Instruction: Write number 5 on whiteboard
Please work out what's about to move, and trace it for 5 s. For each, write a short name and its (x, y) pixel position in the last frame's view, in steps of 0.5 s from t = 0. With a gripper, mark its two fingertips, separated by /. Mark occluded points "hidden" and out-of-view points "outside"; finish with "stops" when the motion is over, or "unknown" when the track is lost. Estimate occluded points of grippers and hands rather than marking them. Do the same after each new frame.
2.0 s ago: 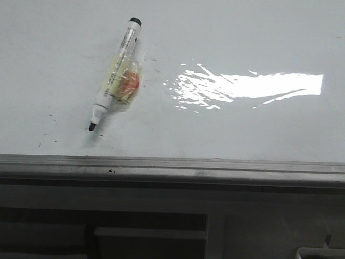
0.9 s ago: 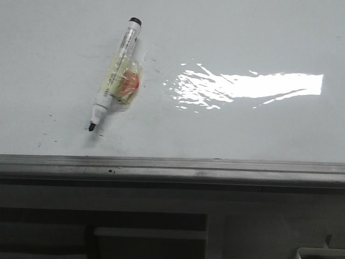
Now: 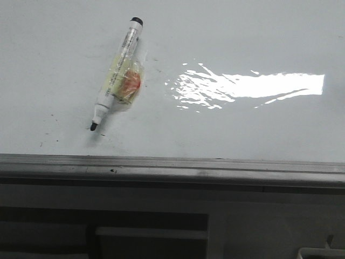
white marker with taped red magnet: (117, 75) (117, 75) (117, 75) (118, 72) (180, 50) (198, 59) (199, 54) (200, 49) (210, 23) (236, 6) (233, 35)
left gripper: outside (37, 44)/(0, 57) (127, 100)/(89, 99) (117, 103)/(102, 87) (151, 101)/(139, 67) (162, 117)/(152, 77) (167, 108)/(156, 67) (167, 107)/(156, 66) outside outside outside
right gripper: outside outside outside outside outside (274, 3)/(288, 5) (176, 85)/(189, 57) (182, 76)/(191, 50) (194, 35)/(202, 21) (231, 8)/(236, 5) (223, 42)/(228, 28)

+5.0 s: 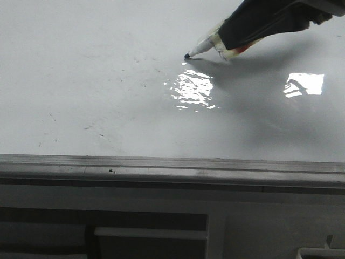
white marker with taped red magnet: (233, 35) (232, 51) (237, 67) (245, 79) (246, 66) (237, 39) (239, 44) (258, 42) (277, 24) (251, 14) (205, 43)
right gripper: (223, 42)/(228, 28) (221, 58)/(228, 44) (226, 75)/(233, 61) (235, 88)/(241, 73) (235, 76)/(242, 61) (224, 49)/(231, 35) (226, 53)/(233, 39) (246, 49)/(253, 36) (269, 33)/(275, 18) (249, 33)/(254, 9) (202, 73)/(203, 42)

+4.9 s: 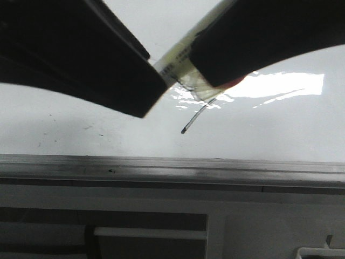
white marker with taped red magnet: (205, 43) (206, 42) (206, 43) (187, 22) (165, 1) (146, 3) (126, 6) (122, 20) (121, 37) (121, 45) (122, 47)
left gripper: (155, 103)/(144, 60) (176, 118)/(156, 77) (174, 119)/(155, 79) (155, 84)/(145, 51) (135, 48)/(132, 24) (126, 52)/(117, 30) (117, 55)/(103, 37) (129, 60)/(107, 55) (146, 65)/(117, 76) (155, 65)/(121, 86) (159, 61)/(122, 88)
right gripper: (202, 73)/(203, 42) (204, 72)/(204, 42) (203, 73)/(203, 43) (191, 38)/(195, 22) (179, 3)/(186, 0) outside outside outside outside outside outside

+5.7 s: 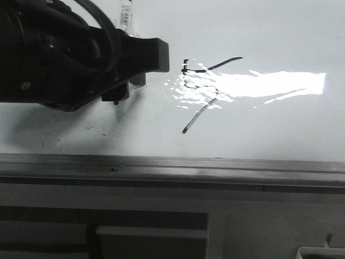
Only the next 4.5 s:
left gripper: (164, 57)/(124, 91) (104, 18)/(47, 35) outside outside outside outside outside outside outside outside

